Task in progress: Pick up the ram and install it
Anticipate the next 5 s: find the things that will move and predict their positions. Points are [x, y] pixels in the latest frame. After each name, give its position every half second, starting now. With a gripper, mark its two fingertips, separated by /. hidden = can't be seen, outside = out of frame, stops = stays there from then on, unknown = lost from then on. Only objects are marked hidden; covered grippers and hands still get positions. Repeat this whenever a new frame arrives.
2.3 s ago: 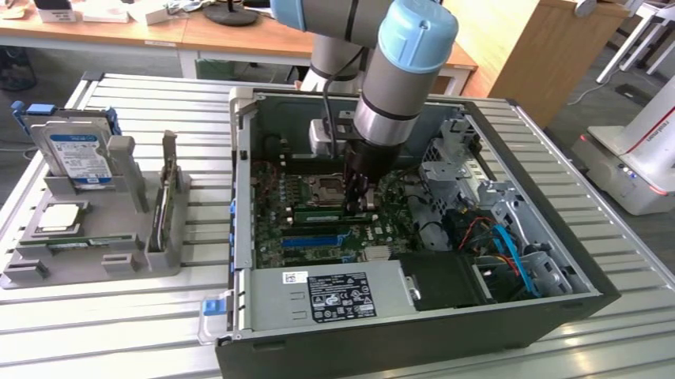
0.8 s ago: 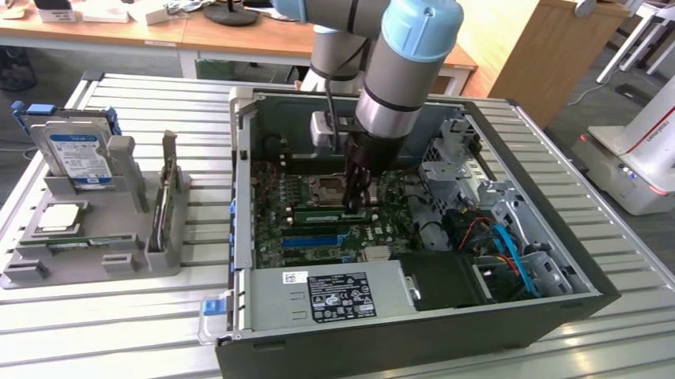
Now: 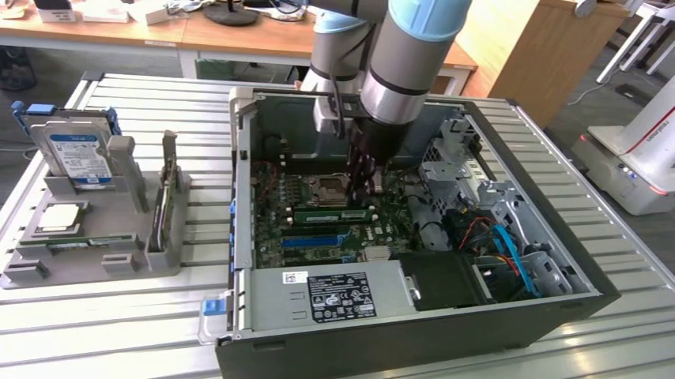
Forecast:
black gripper: [354, 206]/[354, 202] [355, 200]/[355, 196] [355, 197]/[355, 193] [355, 197]/[355, 193] [356, 196]/[356, 192] [357, 196]/[357, 192] [359, 195]/[359, 191] [362, 195]/[362, 191] [371, 194]/[371, 190] [378, 194]/[378, 189] [380, 194]/[380, 189]

